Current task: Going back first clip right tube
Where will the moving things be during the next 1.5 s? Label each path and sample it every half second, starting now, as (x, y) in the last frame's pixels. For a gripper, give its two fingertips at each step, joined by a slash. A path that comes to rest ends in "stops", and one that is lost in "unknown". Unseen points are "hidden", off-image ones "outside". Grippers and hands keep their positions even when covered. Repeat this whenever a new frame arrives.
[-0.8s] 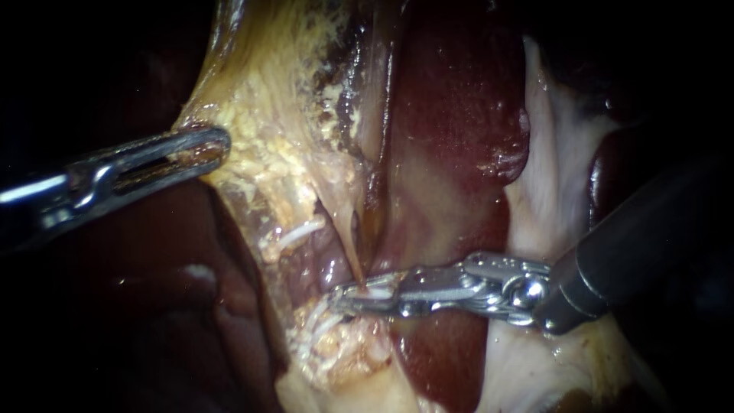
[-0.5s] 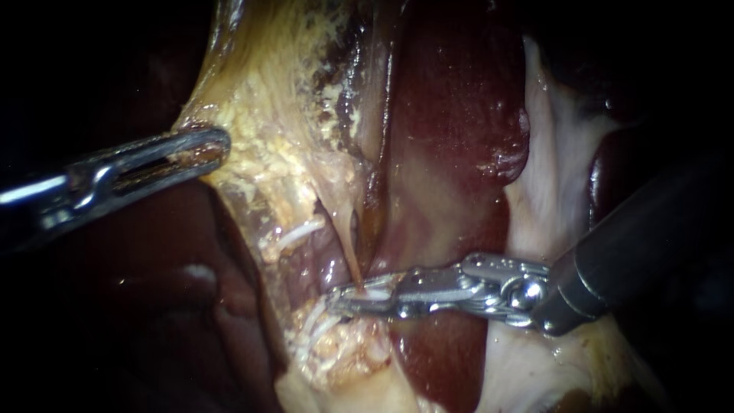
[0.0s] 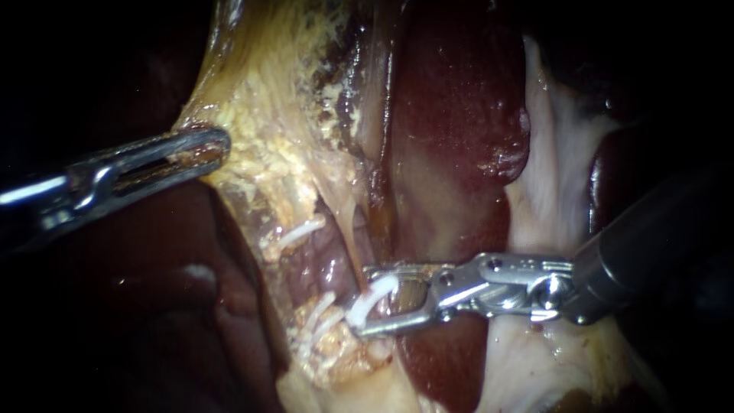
yellowish gallbladder with ducts: (292, 143) (292, 143) (302, 146) (311, 148)
left gripper: (227, 149)/(222, 139) (227, 149)/(222, 139) (249, 158)/(244, 147) (270, 167)/(265, 156)
right gripper: (365, 272)/(353, 330) (390, 251)/(390, 321) (408, 228)/(408, 302) (425, 205)/(426, 283)

